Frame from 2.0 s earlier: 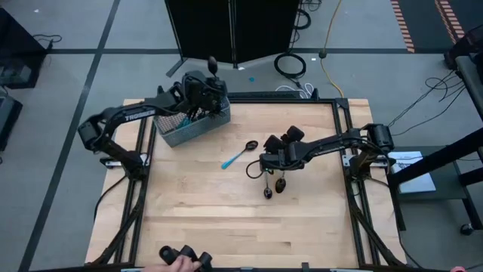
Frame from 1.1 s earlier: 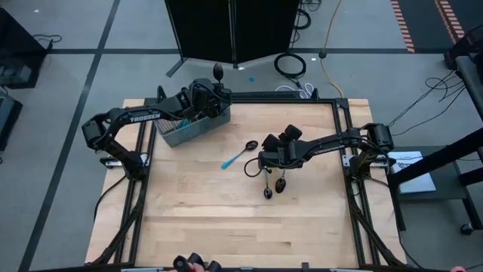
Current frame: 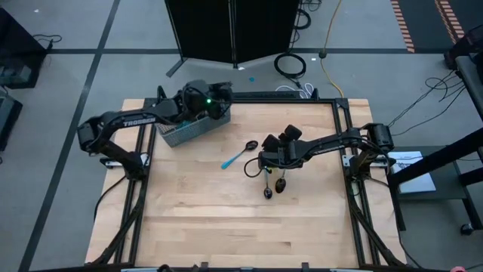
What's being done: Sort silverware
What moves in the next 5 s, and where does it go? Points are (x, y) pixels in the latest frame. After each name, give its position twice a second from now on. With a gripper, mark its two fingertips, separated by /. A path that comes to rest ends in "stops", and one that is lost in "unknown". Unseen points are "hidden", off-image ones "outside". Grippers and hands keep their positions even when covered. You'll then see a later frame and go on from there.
teal-handled large spoon: (283, 174) (283, 174) (283, 174) (283, 174) (283, 174) (281, 173) (275, 171) (268, 168) (263, 167) (261, 167) (259, 168)
robot's left gripper: (230, 82)/(227, 82) (246, 115)/(245, 118) (243, 158)/(240, 162) (240, 161)/(239, 166) (240, 162)/(239, 167) (239, 164)/(238, 169) (236, 169)/(234, 173) (251, 170)/(250, 173) (256, 170)/(255, 172) stops
robot's right gripper: (276, 141)/(280, 136) (275, 151)/(278, 146) (288, 167)/(293, 163) (284, 173)/(290, 170) (281, 171)/(286, 169) (281, 174)/(286, 172) (297, 167)/(297, 167) (269, 165)/(269, 165) (261, 169)/(261, 169) stops

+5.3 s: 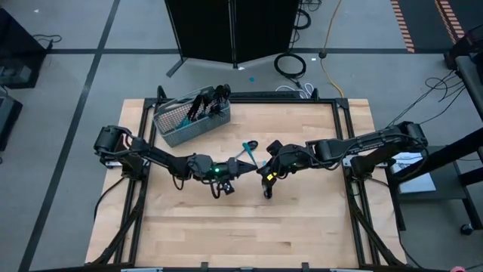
teal-handled large spoon: (257, 168) (258, 169) (257, 170) (255, 170) (252, 169) (252, 167) (252, 167) (242, 136) (226, 105) (221, 93) (222, 93)
robot's left gripper: (257, 168)/(256, 168) (259, 169)/(258, 169) (259, 168)/(258, 168) (259, 168)/(258, 168) (257, 164)/(256, 164) (257, 164)/(256, 164) (256, 164)/(256, 164) (252, 149)/(252, 149) (233, 93)/(233, 93) (233, 87)/(233, 87) (231, 85)/(231, 85)
robot's right gripper: (257, 171)/(257, 171) (257, 172)/(257, 172) (257, 172)/(257, 172) (252, 175)/(252, 175) (252, 170)/(252, 170) (251, 169)/(251, 169) (252, 169)/(253, 167) (276, 149)/(279, 146) (277, 153)/(280, 149) stops

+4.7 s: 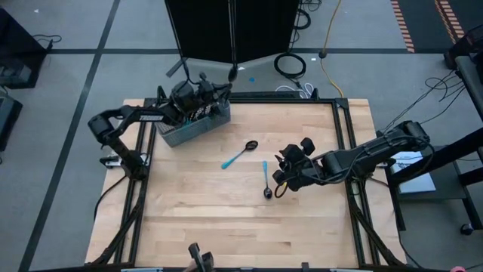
teal-handled large spoon: (223, 93) (222, 93) (221, 93) (215, 107) stops
robot's left gripper: (232, 86)/(232, 86) (231, 85)/(231, 85) (230, 85)/(231, 86) (229, 83)/(231, 87) (223, 78)/(224, 82) (226, 125)/(226, 130) (246, 166)/(246, 170) (264, 180)/(261, 183) (269, 181)/(266, 184) (264, 181)/(262, 183) (261, 182)/(261, 182)
robot's right gripper: (276, 155)/(279, 152) (276, 156)/(279, 152) (276, 156)/(279, 152) (276, 157)/(279, 153) (276, 160)/(279, 156) (275, 160)/(279, 157) (275, 161)/(279, 157) (277, 167)/(280, 163) (282, 173)/(285, 168) stops

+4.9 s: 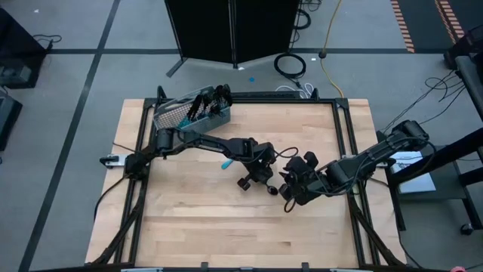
teal-handled small spoon: (263, 181) (258, 171) (235, 105) (223, 86) (225, 89) (224, 93) (219, 106) stops
robot's left gripper: (263, 183)/(262, 184) (260, 173)/(259, 173) (246, 111)/(246, 111) (226, 81)/(226, 81) (230, 83)/(230, 83) (230, 84)/(231, 86) (226, 81)/(228, 83) (237, 131)/(238, 134) (242, 149)/(242, 151) (242, 149)/(243, 151) (246, 148)/(246, 148)

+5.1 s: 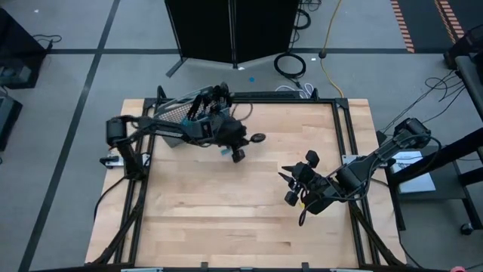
teal-handled large spoon: (244, 144) (233, 101) (227, 87) (225, 88) (225, 91) (225, 94) (221, 97) (216, 104) stops
robot's left gripper: (248, 144)/(248, 144) (238, 107)/(238, 107) (230, 78)/(230, 78) (233, 80)/(233, 80) (231, 77)/(233, 80) (233, 82)/(235, 85) (228, 86)/(229, 89) (219, 95)/(221, 98) (209, 97)/(210, 100) (205, 137)/(205, 140) (205, 145)/(204, 149)
robot's right gripper: (279, 172)/(282, 168) (279, 173)/(281, 169) (277, 167)/(280, 162) (277, 167)/(280, 162) (277, 167)/(280, 162) (277, 167)/(280, 162) (277, 167)/(280, 162) (275, 167)/(278, 163) (274, 167)/(277, 162) (270, 168)/(273, 164) (258, 148)/(258, 148)

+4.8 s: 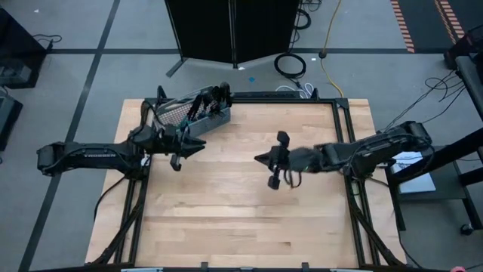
robot's left gripper: (206, 143)/(205, 147) (197, 147)/(196, 150) (185, 135)/(185, 138) (185, 131)/(186, 134) (187, 135)/(188, 137) stops
robot's right gripper: (255, 158)/(255, 158) (274, 143)/(274, 143) (294, 144)/(294, 144) (294, 149)/(294, 149) (294, 151)/(294, 151) (294, 151)/(294, 151) (297, 158)/(297, 157) (299, 154)/(299, 154) stops

